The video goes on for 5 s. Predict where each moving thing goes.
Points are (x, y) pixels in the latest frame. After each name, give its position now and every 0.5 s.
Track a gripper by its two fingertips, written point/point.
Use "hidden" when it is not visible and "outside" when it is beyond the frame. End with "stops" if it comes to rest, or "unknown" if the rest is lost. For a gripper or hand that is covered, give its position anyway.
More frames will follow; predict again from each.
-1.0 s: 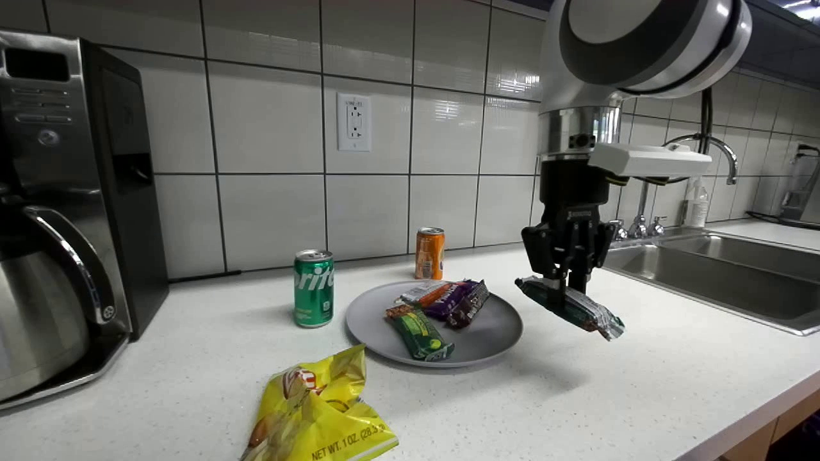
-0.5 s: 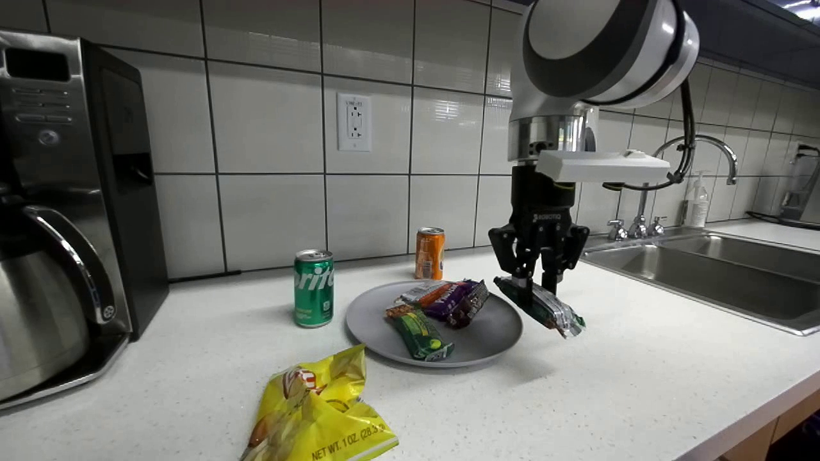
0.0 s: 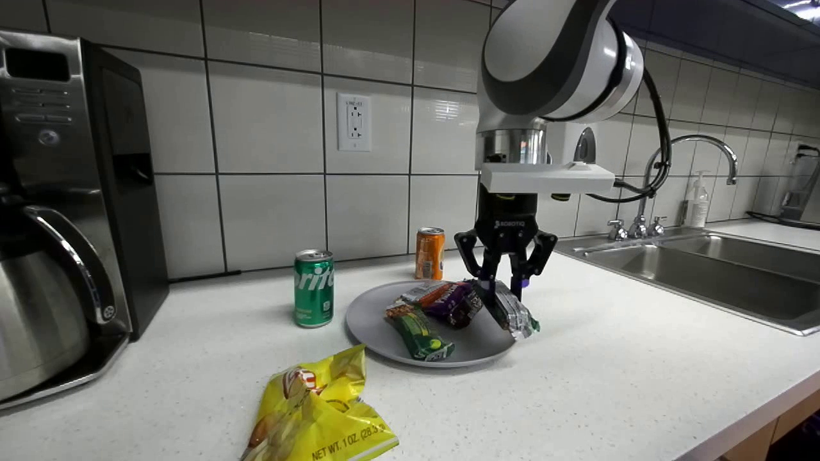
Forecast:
silver and green snack bar: (505, 309) (495, 315) (486, 321) (489, 323) (495, 325) stops
gripper: (513, 304)/(491, 305) (491, 309)/(468, 309) (488, 315)/(464, 313) (498, 320)/(475, 317) (506, 323)/(482, 321) (508, 325)/(485, 322) (508, 329)/(484, 326) (516, 318)/(459, 312) (494, 288)/(431, 281) (494, 266)/(430, 264) (524, 246)/(467, 254)

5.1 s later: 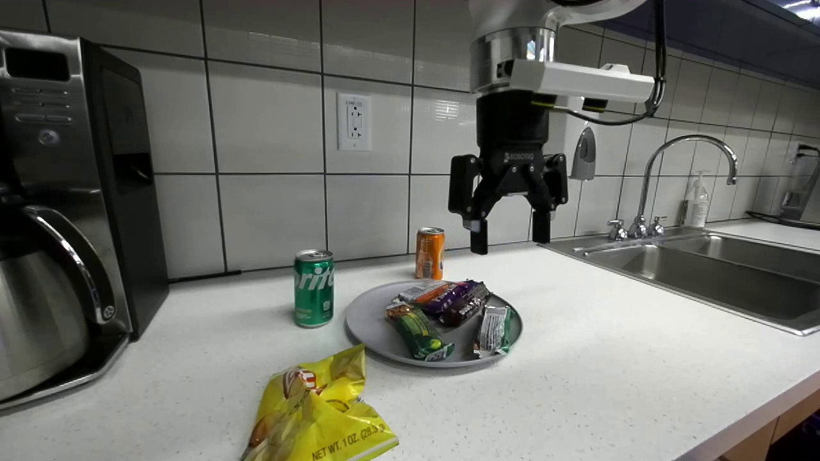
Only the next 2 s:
gripper: (537, 242)/(484, 253) (574, 236)/(529, 255) (581, 238)/(536, 256) stops

